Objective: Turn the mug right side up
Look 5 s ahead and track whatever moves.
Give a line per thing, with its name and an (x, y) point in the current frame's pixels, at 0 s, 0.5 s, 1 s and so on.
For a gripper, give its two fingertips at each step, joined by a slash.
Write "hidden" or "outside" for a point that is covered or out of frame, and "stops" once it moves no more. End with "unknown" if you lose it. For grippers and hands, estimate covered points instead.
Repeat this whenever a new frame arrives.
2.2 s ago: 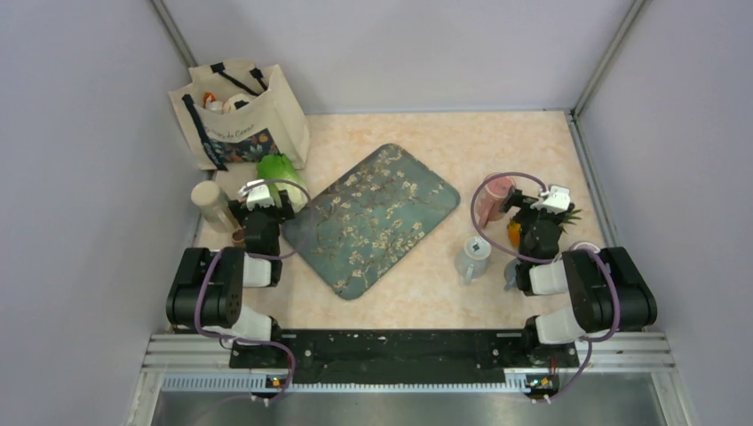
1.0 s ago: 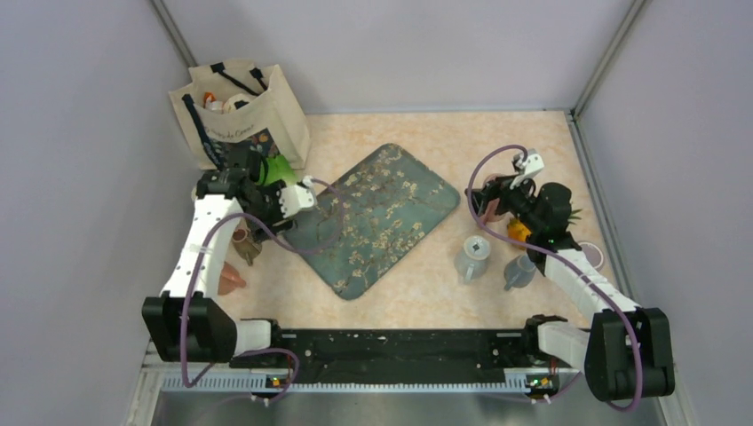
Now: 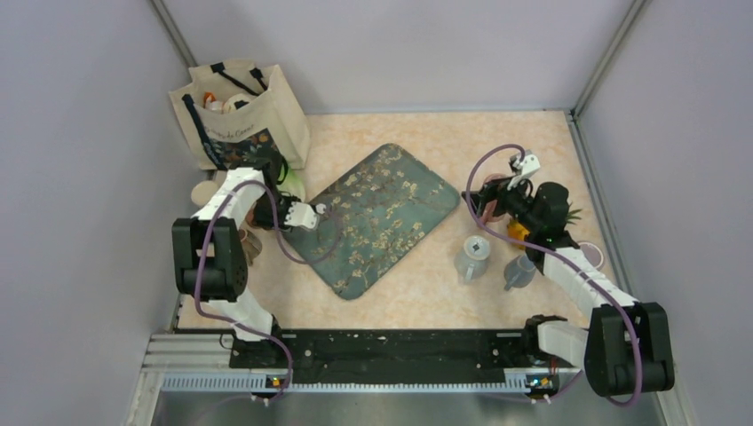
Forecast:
small terracotta mug: (255, 217) (256, 212) (258, 206) (267, 200) (312, 193) (339, 185) (378, 187) (417, 190) (433, 192) stops
robot's left gripper: (272, 217)/(268, 230) (271, 214)/(264, 225) (267, 222)/(265, 224) (278, 196)/(279, 199) (316, 168)/(319, 169) (344, 164)/(346, 165) (331, 151)/(352, 155) (280, 157)/(309, 170) (261, 179)/(285, 200) (240, 195)/(244, 221) (226, 206)/(219, 230)
robot's right gripper: (463, 192)/(491, 181) (462, 195)/(489, 184) (462, 194)/(488, 183) (436, 190)/(460, 177) (361, 195)/(376, 184) (344, 185)/(349, 179) (350, 179)/(350, 178) (407, 188)/(409, 188) (423, 198)/(428, 196) (411, 198)/(439, 184) (410, 195)/(438, 182)

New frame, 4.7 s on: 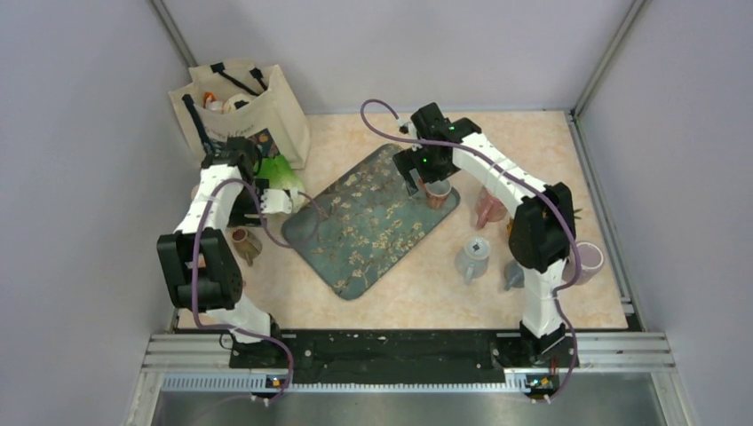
tall cream patterned mug: (214, 206) hidden hidden hidden (238, 194) (276, 194) (310, 188) (322, 168) (351, 194) (376, 182) (392, 162)
robot's left gripper: (233, 202)/(231, 227) (229, 208)/(220, 231) (233, 212)/(228, 223) (231, 205)/(230, 210) (247, 181)/(250, 185) (283, 169)/(287, 171) (317, 160)/(320, 162) (319, 136)/(322, 137) (310, 139)/(330, 142) (274, 152)/(300, 164) (260, 182)/(279, 203)
robot's right gripper: (411, 194)/(440, 179) (410, 198)/(439, 186) (410, 208)/(439, 199) (407, 204)/(437, 195) (374, 194)/(402, 180) (335, 183)/(356, 172) (324, 181)/(339, 173) (328, 157)/(328, 157) (346, 186)/(346, 186) (389, 154)/(390, 154) (386, 157)/(400, 151)

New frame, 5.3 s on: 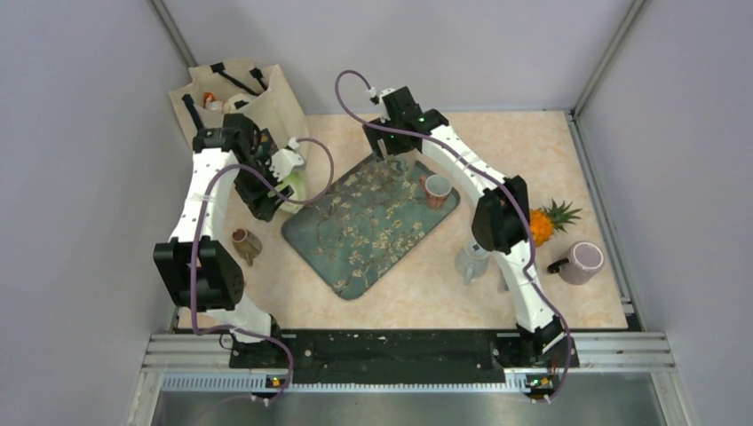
brown striped mug: (246, 245) (246, 245) (246, 245) (246, 245) (246, 245) (248, 243) (254, 239) (263, 234) (264, 229) (282, 210) (313, 181)
robot's left gripper: (256, 198)/(270, 220) (276, 232)/(271, 256) (260, 197)/(269, 224) (227, 229)/(260, 227) (233, 239)/(255, 235) (235, 238)/(255, 235) (241, 232)/(260, 228) (250, 227)/(268, 222) (245, 224)/(261, 217) (263, 201)/(277, 192) (303, 176)/(315, 169)
robot's right gripper: (375, 157)/(401, 146) (378, 143)/(407, 127) (385, 163)/(414, 148) (390, 161)/(420, 146) (394, 170)/(424, 156) (394, 170)/(424, 157) (380, 189)/(409, 175) (353, 206)/(379, 191) (322, 221)/(344, 208) (306, 215)/(326, 206) (315, 190)/(329, 186)

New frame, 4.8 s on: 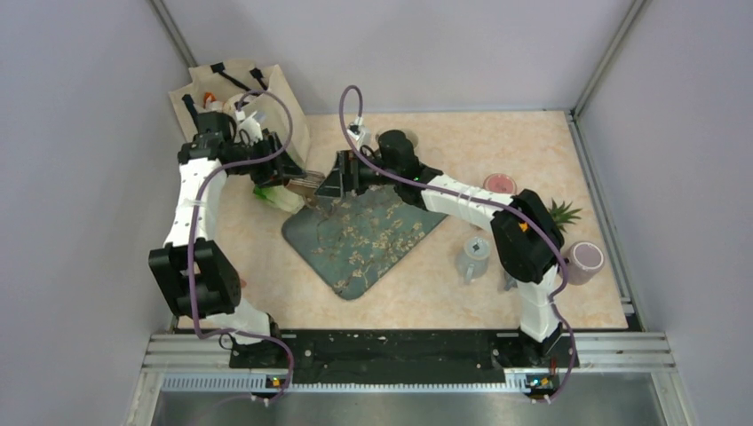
brown striped mug: (306, 185) (328, 173) (334, 175) (387, 193) (413, 214) stops
large salmon mug: (220, 274) (220, 274) (220, 274) (220, 274) (220, 274) (220, 274) (220, 274) hidden hidden hidden (309, 184)
robot's left gripper: (292, 180)/(305, 174) (314, 169)/(325, 163) (320, 171)/(329, 164) (274, 180)/(303, 177) (241, 203)/(274, 210) (242, 228)/(262, 246) (238, 252)/(232, 278) (236, 263)/(227, 291) (235, 269)/(234, 271) (256, 205)/(258, 208) (304, 167)/(307, 167)
robot's right gripper: (313, 195)/(329, 190) (320, 182)/(325, 181) (332, 181)/(333, 180) (377, 195)/(379, 194) (406, 225)/(408, 224) (398, 229)/(414, 218) (392, 212)/(413, 198) (391, 209)/(414, 196) (390, 212)/(413, 199) (371, 205)/(399, 190) (335, 194)/(359, 180)

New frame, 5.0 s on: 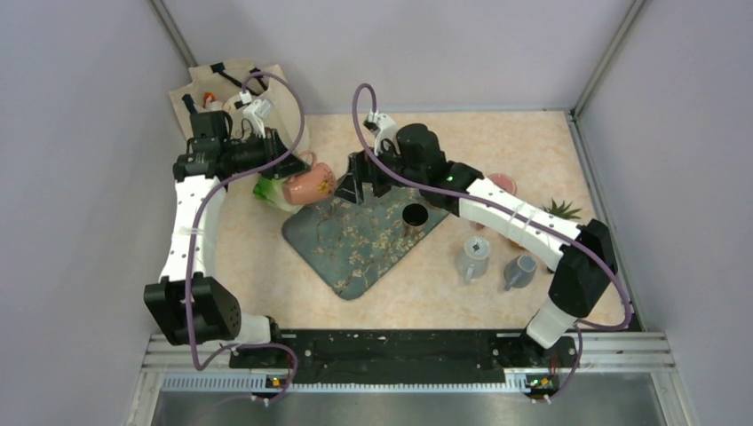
large salmon mug: (309, 184) (328, 178) (349, 179) hidden hidden (372, 175) stops
pink patterned mug: (494, 199) (494, 199) (494, 199) (494, 199) (494, 199) (494, 199) (494, 199) (494, 199) (494, 192) (494, 160) (461, 129)
robot's left gripper: (306, 165)/(308, 165) (332, 157)/(334, 158) (315, 151)/(333, 158) (259, 182)/(287, 182) (254, 193)/(283, 195) (255, 194)/(284, 196) (253, 192)/(283, 190) (260, 185)/(289, 184) (263, 183)/(291, 183) (268, 178)/(294, 180) (325, 143)/(344, 147)
robot's right gripper: (333, 193)/(357, 179) (323, 187)/(338, 175) (342, 187)/(343, 186) (364, 193)/(366, 191) (366, 194)/(367, 192) (355, 185)/(377, 162) (438, 134)/(473, 134) (477, 191)/(501, 199) (481, 210)/(494, 214) (493, 203)/(497, 204) (461, 139)/(465, 140)

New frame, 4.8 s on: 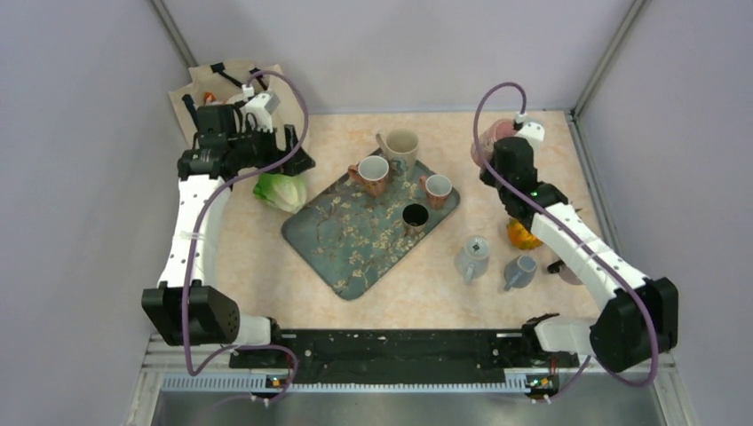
pink patterned mug: (494, 142) (424, 114) (389, 104) (378, 107) (339, 152) (326, 193) (333, 202) stops
robot's left gripper: (289, 158)/(314, 162) (349, 130)/(360, 129) (369, 117)/(373, 114) (369, 110)/(369, 110) (344, 148)/(346, 148) (325, 206)/(327, 207) (343, 211)/(345, 214) (346, 187)/(357, 204) (339, 173)/(355, 190) stops
robot's right gripper: (489, 164)/(493, 165) (409, 136)/(412, 137) (380, 128)/(383, 128) (367, 130)/(369, 131) (358, 161)/(382, 164) (400, 176)/(434, 175) (452, 189)/(486, 194) (457, 234)/(489, 236) (463, 271)/(483, 274) (471, 260)/(480, 263) (481, 256)/(484, 257)

